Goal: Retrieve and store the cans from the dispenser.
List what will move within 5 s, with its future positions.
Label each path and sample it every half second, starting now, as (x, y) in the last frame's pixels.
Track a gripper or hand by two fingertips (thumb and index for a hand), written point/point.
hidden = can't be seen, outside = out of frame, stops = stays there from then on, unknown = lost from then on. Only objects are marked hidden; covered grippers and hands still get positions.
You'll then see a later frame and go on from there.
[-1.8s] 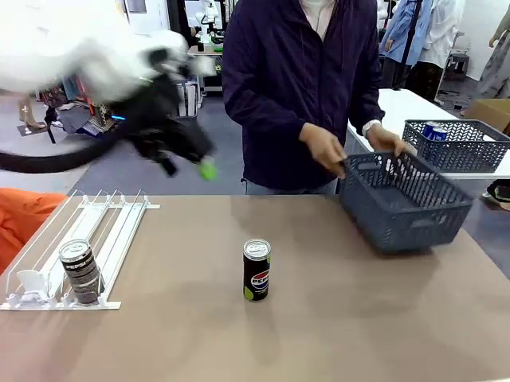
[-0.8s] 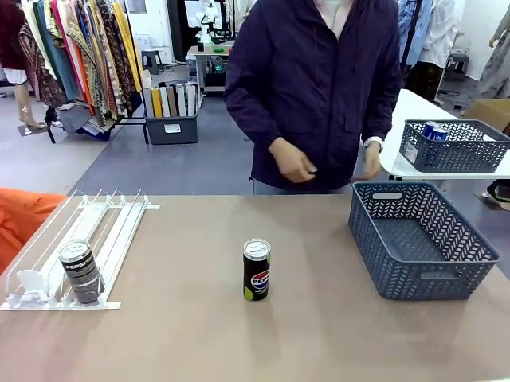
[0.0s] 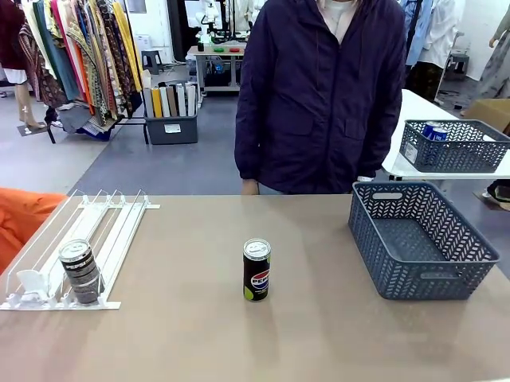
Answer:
black Pepsi can: (257, 270) (257, 270) (258, 270) (342, 220) (403, 195) (413, 211) stops
black Pepsi can: (82, 271) (82, 271) (82, 271) (82, 271) (82, 271) (82, 271) (82, 271) (82, 271) (73, 259) (51, 228) (33, 220)
hand on the left: (256, 199)/(250, 207) (264, 194)/(259, 201) (272, 227)/(262, 238) (353, 203)/(351, 218) (405, 171)/(409, 187) (406, 169)/(406, 186) (294, 187)/(290, 196) (253, 193)/(247, 200) (253, 196)/(247, 204) (245, 196)/(240, 204) (228, 201)/(222, 211)
hand on the right: (359, 195)/(364, 202) (347, 196)/(352, 204) (336, 196)/(340, 204) (333, 193)/(336, 201) (337, 191)/(341, 199) (342, 190)/(347, 197) (345, 192)/(351, 199) (346, 191)/(352, 199) (345, 191)/(351, 199) (339, 193)/(345, 201) (317, 197)/(323, 205)
robot's left gripper: outside outside (79, 212)/(38, 225) (64, 241)/(17, 243) (76, 239)/(30, 242) (93, 255)/(48, 258) (100, 263)/(57, 267) (96, 267)/(65, 270) (95, 266)/(67, 268) (66, 225)/(33, 224) (36, 210)/(3, 211)

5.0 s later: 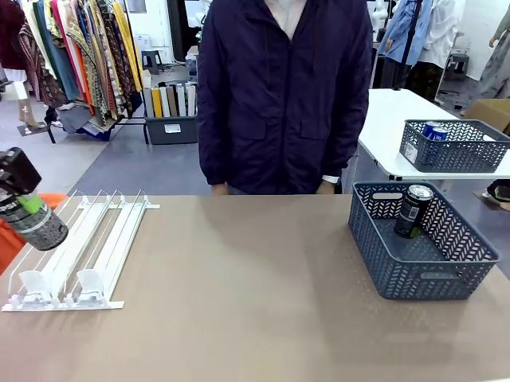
black Pepsi can: (33, 220) (49, 221) (190, 243) (243, 261) (242, 264) (242, 267) (292, 230) (356, 184) (374, 189) (381, 207) (381, 207)
hand on the left: (228, 201)/(222, 211) (210, 207)/(205, 217) (220, 205)/(214, 215) (229, 202)/(224, 212) (235, 201)/(230, 210) (241, 200)/(236, 209) (295, 178)/(289, 190) (361, 151)/(355, 167) (354, 150)/(349, 162) (329, 154)/(325, 162) (254, 189)/(249, 193)
hand on the right: (317, 197)/(323, 205) (308, 196)/(314, 205) (317, 196)/(323, 205) (324, 196)/(329, 205) (326, 197)/(332, 205) (329, 198)/(334, 206) (333, 196)/(338, 204) (337, 194)/(342, 201) (347, 192)/(352, 200) (359, 191)/(364, 199) (361, 194)/(367, 201)
robot's left gripper: (36, 210)/(3, 211) (61, 216)/(29, 215) (228, 246)/(202, 238) (254, 271)/(231, 260) (256, 267)/(229, 255) (256, 219)/(217, 208) (103, 183)/(70, 192) outside outside outside outside

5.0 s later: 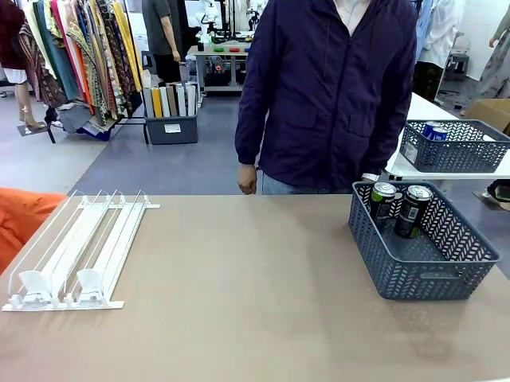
dark gray plastic basket: (421, 240) (421, 240) (421, 205) (421, 169) (421, 134) (413, 127) (408, 122) (418, 122) stops
black Pepsi can: (413, 211) (413, 211) (407, 182) (401, 154) (394, 125) hidden hidden (402, 118) stops
black Pepsi can: (381, 207) (381, 207) (380, 180) (380, 154) (379, 127) hidden hidden (402, 122) stops
hand on the left: (254, 189)/(249, 193) (271, 192)/(264, 197) (309, 169)/(306, 176) (348, 146)/(348, 155) (386, 123)/(390, 134) (396, 122)/(396, 132) (393, 130)/(390, 139) (342, 172)/(339, 180) (232, 195)/(227, 204) (206, 200)/(200, 209) (205, 202)/(199, 211)
hand on the right: (361, 194)/(367, 201) (355, 181)/(364, 189) (360, 155)/(369, 160) (364, 129)/(375, 131) (368, 103)/(380, 102) outside outside (335, 156)/(337, 163) (313, 185)/(319, 193) (304, 194)/(311, 202) (300, 195)/(307, 203)

